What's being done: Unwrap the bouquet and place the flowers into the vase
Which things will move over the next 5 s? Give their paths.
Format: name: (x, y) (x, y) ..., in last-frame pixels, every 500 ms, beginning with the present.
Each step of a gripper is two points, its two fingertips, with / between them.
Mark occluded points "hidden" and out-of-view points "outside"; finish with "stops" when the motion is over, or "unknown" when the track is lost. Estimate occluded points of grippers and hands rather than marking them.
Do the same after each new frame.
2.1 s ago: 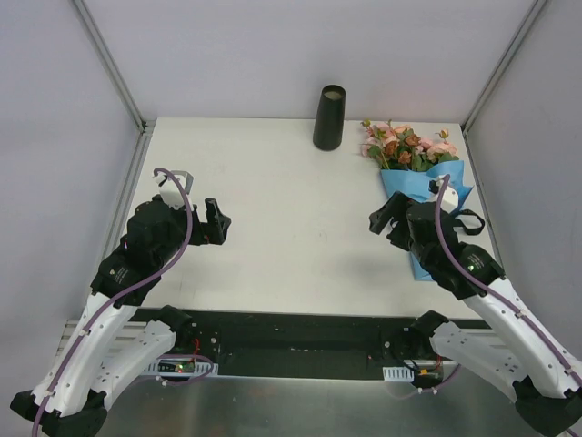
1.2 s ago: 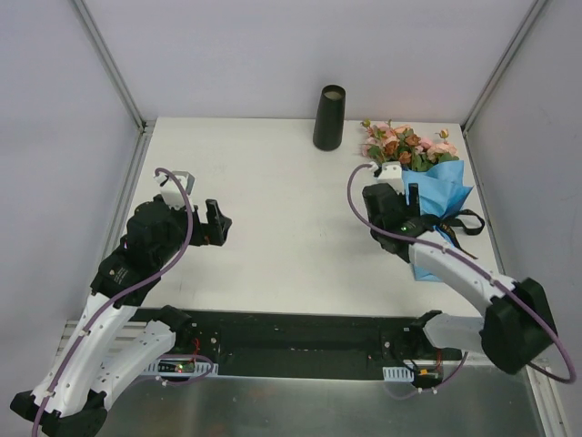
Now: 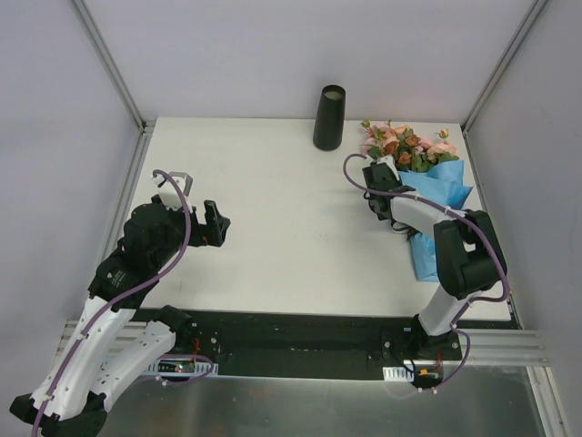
pink and orange flowers: (413, 168) (405, 175) (383, 183) (366, 186) stops
blue wrapping paper: (428, 214) (414, 224) (376, 234) (346, 232) stops
black ribbon with gold lettering: (442, 229) (421, 239) (380, 249) (350, 249) stops
robot's left gripper: (197, 214)/(229, 219) (197, 214)/(229, 219) (197, 214)/(229, 219) (215, 227)/(244, 228) (249, 247)/(271, 243) (283, 261)/(303, 258) (300, 266)/(318, 265) (304, 268)/(318, 268) (300, 263)/(315, 264) stops
robot's right gripper: (402, 206)/(406, 205) (390, 211)/(390, 211) (351, 216)/(351, 216) (332, 211)/(344, 215) (346, 256)/(358, 258) (346, 259)/(359, 261) (348, 261)/(361, 262) (351, 263)/(365, 265) (349, 268)/(366, 271) (355, 262)/(368, 266) (363, 263)/(365, 264)

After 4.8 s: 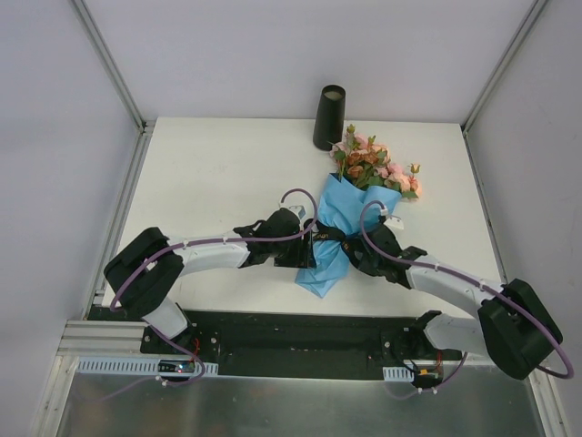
black ribbon with gold lettering: (349, 246) (349, 245) (348, 245) (348, 246) (348, 245) (349, 244) (351, 243) (354, 234) (358, 221) (365, 219) (366, 238)
robot's left gripper: (301, 264)/(316, 265) (298, 259)/(314, 260) (297, 260)/(312, 262) (297, 260)/(312, 262) (296, 260)/(313, 262) (298, 259)/(315, 261) (301, 261)/(315, 263) (300, 262)/(314, 263) (300, 263)/(314, 263) (298, 263)/(313, 264) (295, 253)/(312, 254)
robot's right gripper: (362, 263)/(366, 264) (352, 254)/(366, 257) (342, 250)/(355, 250) (341, 248)/(352, 249) (345, 250)/(348, 250) (346, 244)/(346, 244) (348, 235)/(348, 235) (368, 197)/(368, 197) (405, 148)/(405, 148) (449, 137)/(449, 137) (425, 196)/(433, 202)

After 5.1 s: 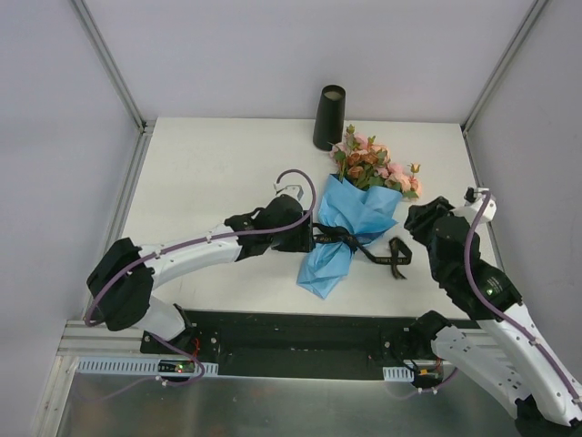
black ribbon with gold lettering: (363, 249) (360, 252) (360, 252) (360, 252) (360, 252) (360, 252) (360, 252) (355, 247) (353, 238) (356, 228) (356, 233)
robot's left gripper: (297, 243)/(315, 244) (260, 221)/(282, 223) (219, 216)/(250, 227) (211, 217)/(243, 228) (209, 216)/(241, 227) (209, 216)/(241, 227) (208, 216)/(240, 227) (226, 222)/(255, 228) (273, 220)/(297, 225) (279, 218)/(304, 221) (278, 225)/(301, 226)
robot's right gripper: (412, 206)/(424, 214) (344, 229)/(356, 229) (325, 237)/(335, 234) (319, 234)/(328, 229) (323, 239)/(333, 234) (325, 241)/(334, 234) (328, 243)/(329, 242) (322, 222)/(322, 222) (329, 193)/(329, 193) (346, 134)/(346, 134) (337, 158)/(338, 158)

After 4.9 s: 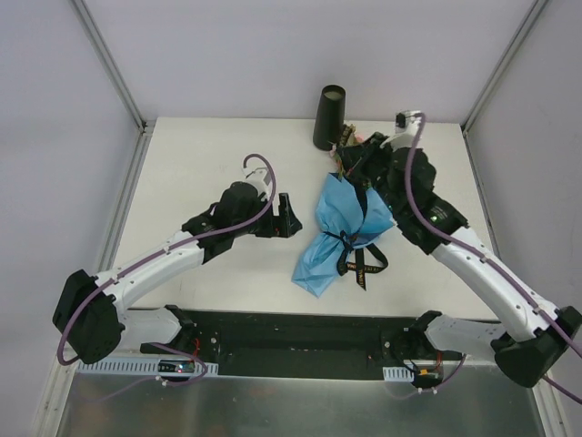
black ribbon with gold lettering: (356, 231) (356, 241) (357, 243) (356, 246) (357, 247) (358, 248) (358, 249) (357, 234) (351, 211) (356, 218) (356, 251)
robot's left gripper: (278, 223)/(301, 225) (273, 247)/(295, 245) (282, 251)/(301, 249) (284, 256)/(301, 254) (290, 265)/(305, 264) (296, 264)/(306, 264) (304, 266)/(304, 266) (305, 268)/(305, 268) (306, 269)/(306, 269) (301, 266)/(311, 266) (305, 222)/(325, 236)
robot's right gripper: (340, 148)/(340, 148) (366, 176)/(366, 176) (377, 195)/(388, 199) (329, 215)/(337, 215) (325, 224)/(333, 223) (326, 239)/(334, 237) (331, 236)/(331, 236) (335, 203)/(335, 203) (360, 136)/(360, 136) (360, 158)/(360, 158) (345, 214)/(345, 214)

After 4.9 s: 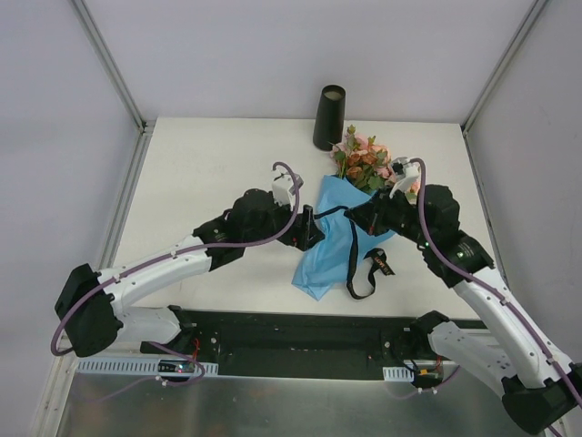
black ribbon with gold lettering: (356, 250) (355, 253) (351, 253) (328, 249) (284, 212) (239, 175) (210, 156) (208, 171) (207, 186) (218, 197) (218, 198)
robot's left gripper: (304, 224)/(324, 235) (314, 214)/(328, 241) (326, 212)/(326, 212) (309, 183)/(309, 183) (291, 123)/(291, 123) (205, 32)/(205, 32) (143, 12)/(143, 12) (209, 131)/(209, 131) (226, 189)/(228, 189) (224, 205)/(253, 201) (218, 214)/(247, 216)
robot's right gripper: (346, 211)/(346, 211) (339, 227)/(339, 227) (343, 231)/(346, 229) (363, 217)/(372, 222) (362, 227)/(371, 234) (370, 227)/(378, 234) (369, 225)/(378, 232) (374, 212)/(382, 219) (379, 215)/(387, 223) (397, 220)/(405, 233) (387, 238)/(397, 250)

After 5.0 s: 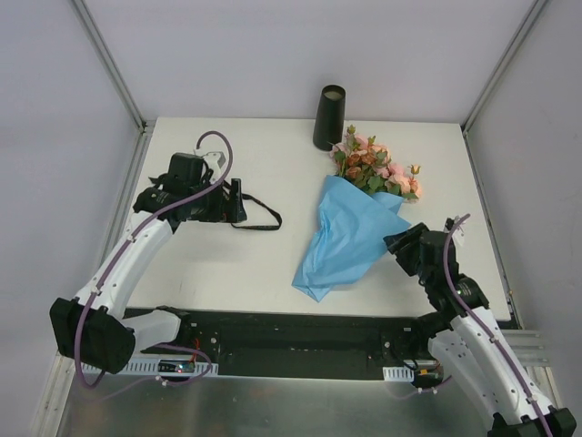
blue wrapping paper: (347, 235) (346, 235) (341, 234) (338, 233) (337, 233) (338, 232) (340, 232) (341, 232) (341, 232) (340, 234) (333, 233)
robot's left gripper: (217, 214)/(246, 215) (210, 211)/(241, 214) (206, 209)/(237, 212) (202, 210)/(234, 212) (202, 210)/(234, 212) (204, 210)/(236, 213) (237, 205)/(261, 209) (283, 220)/(307, 229) (313, 213)/(338, 228) (305, 208)/(311, 211) (274, 212)/(275, 212)
robot's right gripper: (386, 238)/(396, 250) (368, 232)/(370, 235) (340, 197)/(346, 203) (304, 176)/(315, 189) (285, 161)/(298, 176) (284, 161)/(296, 173) (280, 152)/(288, 166) (331, 144)/(346, 156) (362, 190)/(382, 202) (361, 199)/(380, 211) (337, 198)/(356, 211)

